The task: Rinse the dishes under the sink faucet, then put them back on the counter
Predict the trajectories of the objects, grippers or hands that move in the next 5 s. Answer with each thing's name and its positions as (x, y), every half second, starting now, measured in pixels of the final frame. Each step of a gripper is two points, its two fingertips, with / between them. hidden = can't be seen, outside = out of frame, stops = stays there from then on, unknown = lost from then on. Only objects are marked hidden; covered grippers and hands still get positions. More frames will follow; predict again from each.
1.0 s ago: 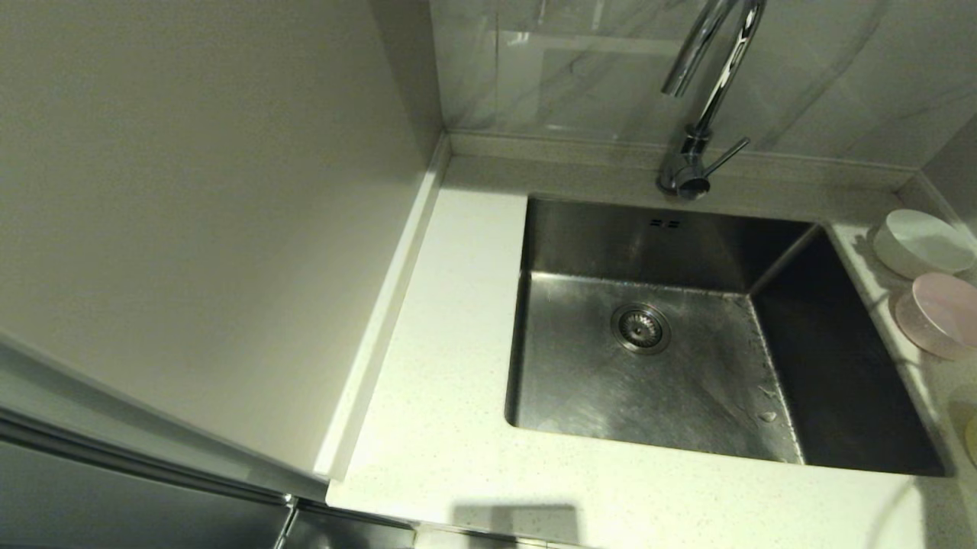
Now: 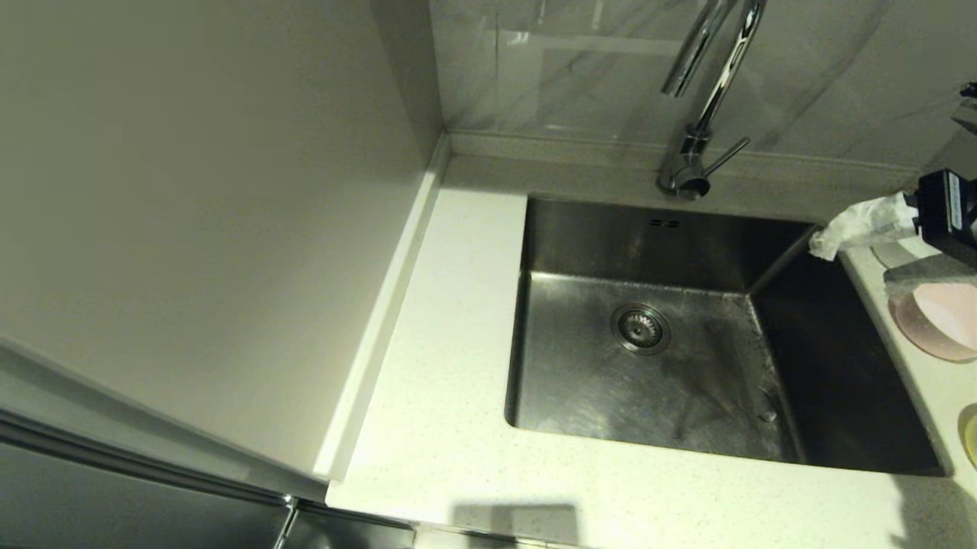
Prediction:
robot's right gripper: (819, 225)/(891, 257) (895, 219)/(923, 230) outside outside outside outside stops

